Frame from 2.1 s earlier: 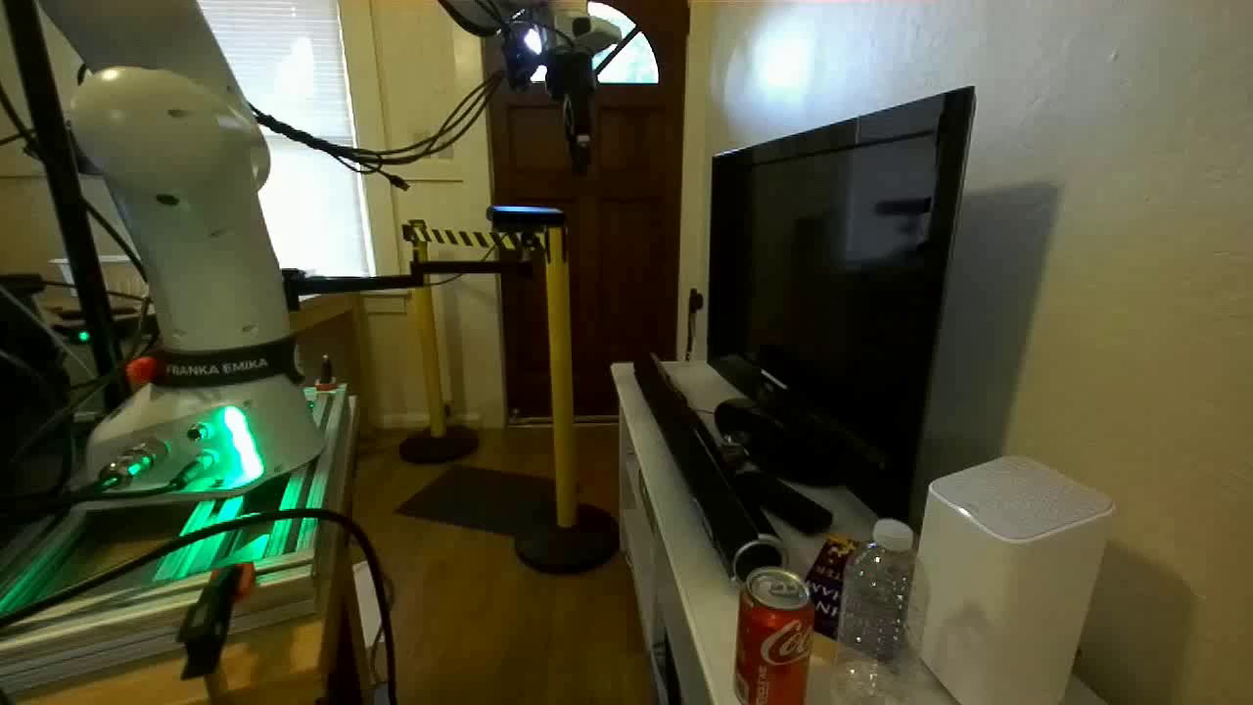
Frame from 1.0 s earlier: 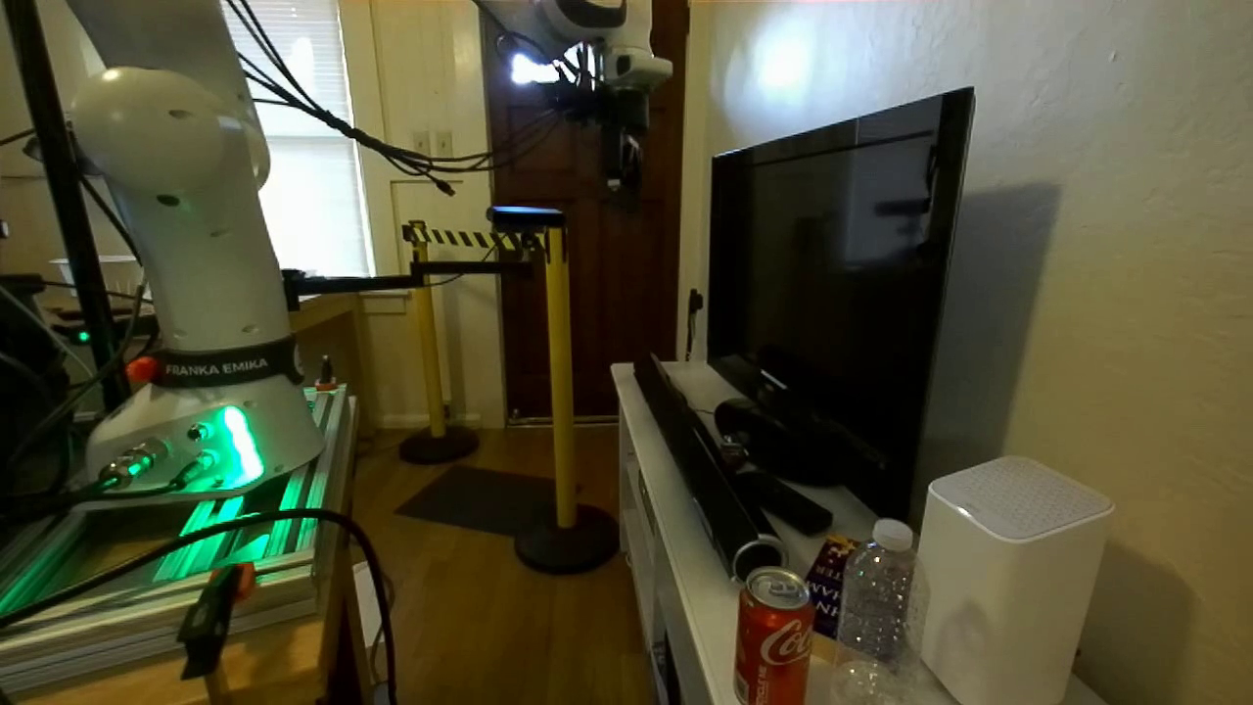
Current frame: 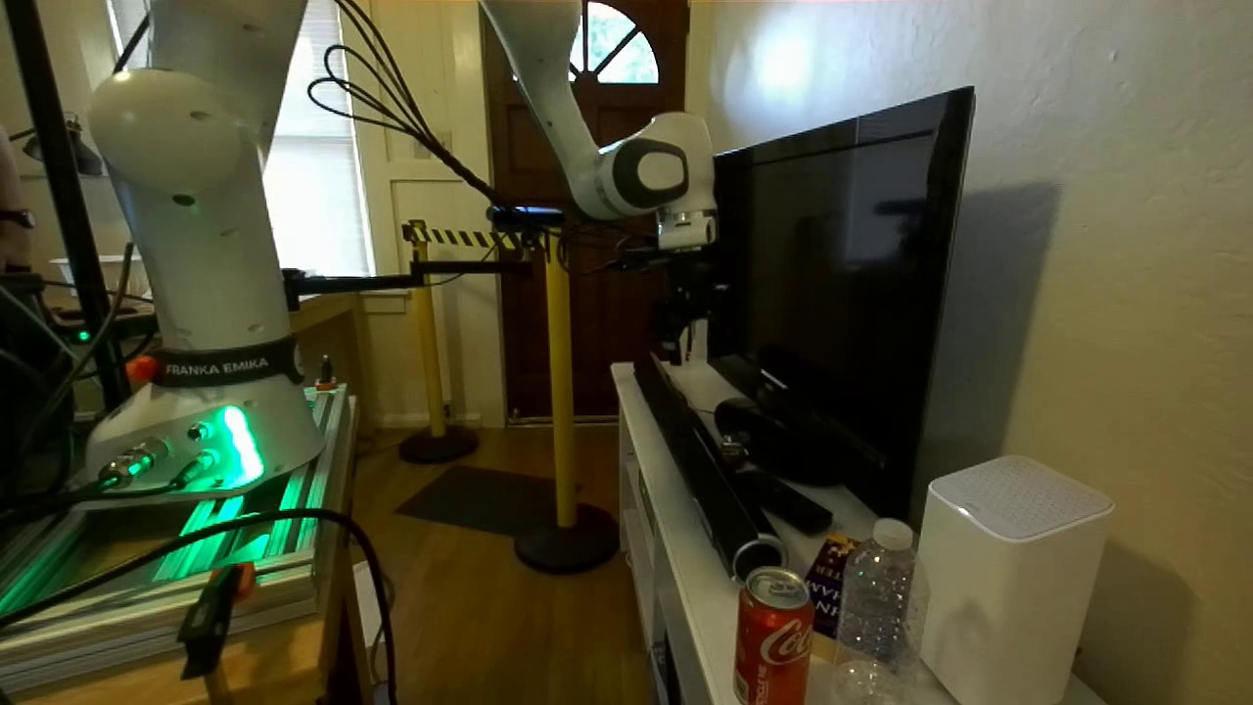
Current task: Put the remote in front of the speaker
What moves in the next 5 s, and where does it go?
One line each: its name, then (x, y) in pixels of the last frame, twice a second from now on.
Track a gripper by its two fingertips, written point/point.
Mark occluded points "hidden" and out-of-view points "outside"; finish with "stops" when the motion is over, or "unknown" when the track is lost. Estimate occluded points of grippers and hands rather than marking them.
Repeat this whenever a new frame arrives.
gripper: (680, 364)/(721, 352) (680, 374)/(723, 362) (720, 400)/(765, 387) (739, 431)/(782, 417) (757, 461)/(800, 443) (768, 482)/(807, 465) (777, 494)/(809, 478) stops

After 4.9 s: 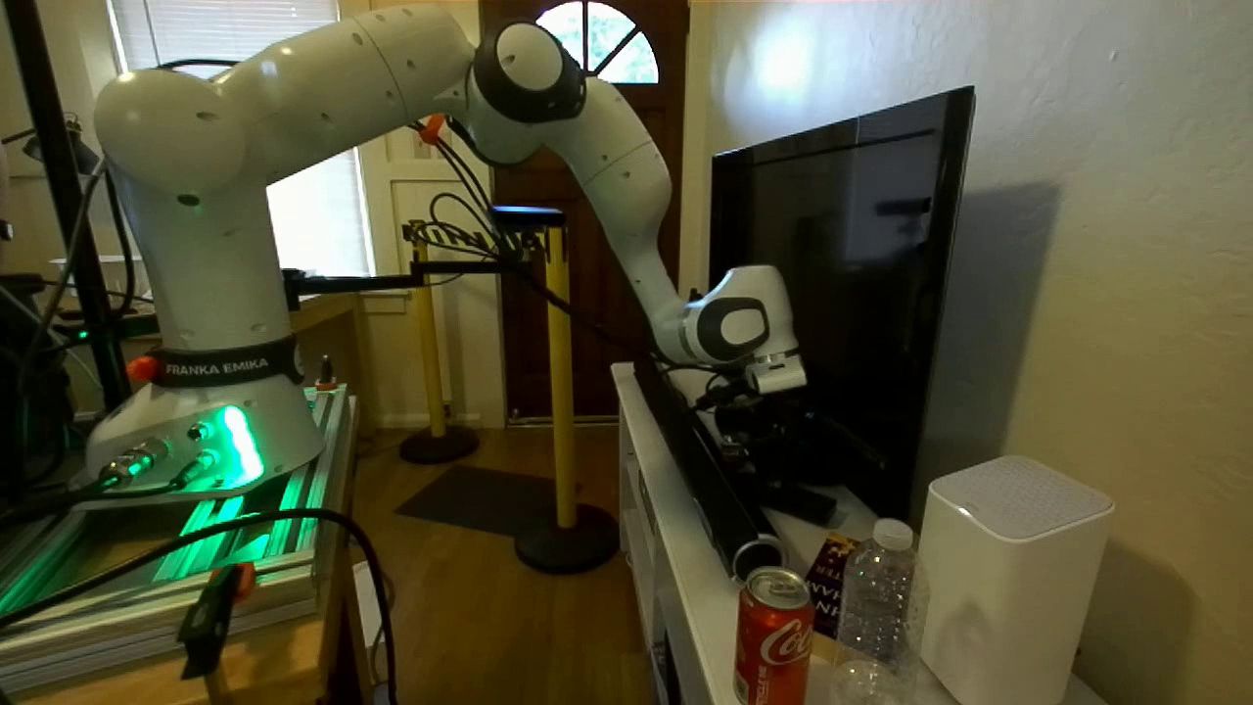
black remote control: (787, 497) (788, 497) (789, 497) (793, 497) (798, 482) (785, 453) (740, 427) (669, 421) (638, 456) (635, 478) (648, 486)
gripper: (784, 497)/(813, 478) (776, 500)/(802, 482) (772, 510)/(794, 494) (779, 507)/(796, 496) (782, 496)/(808, 489) (777, 471)/(812, 468) (732, 432)/(769, 430) (650, 434)/(687, 434) (621, 468)/(658, 465) (619, 491)/(655, 487) (631, 498)/(666, 494)

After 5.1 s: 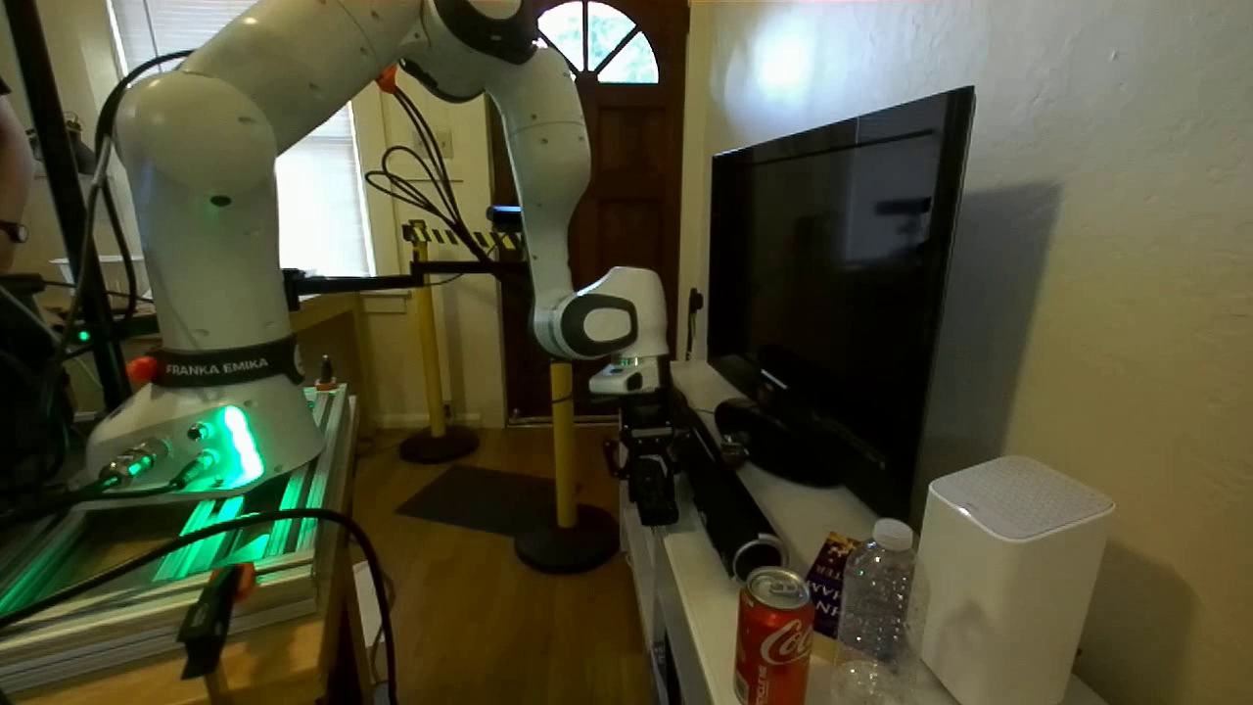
black remote control: (652, 488) (660, 491) (668, 495) (675, 494) (682, 498) (690, 507) (698, 516) stops
long black soundbar speaker: (705, 468) (713, 468) (721, 468) (726, 467) (731, 466) stops
gripper: (635, 499)/(670, 494) (642, 503)/(676, 498) (652, 504)/(686, 498) (657, 503)/(691, 498) (668, 503)/(701, 497) (675, 510)/(709, 504) (681, 522)/(717, 518) (672, 527)/(721, 522) (666, 526)/(723, 522) (675, 504)/(733, 492) (644, 461)/(700, 440)

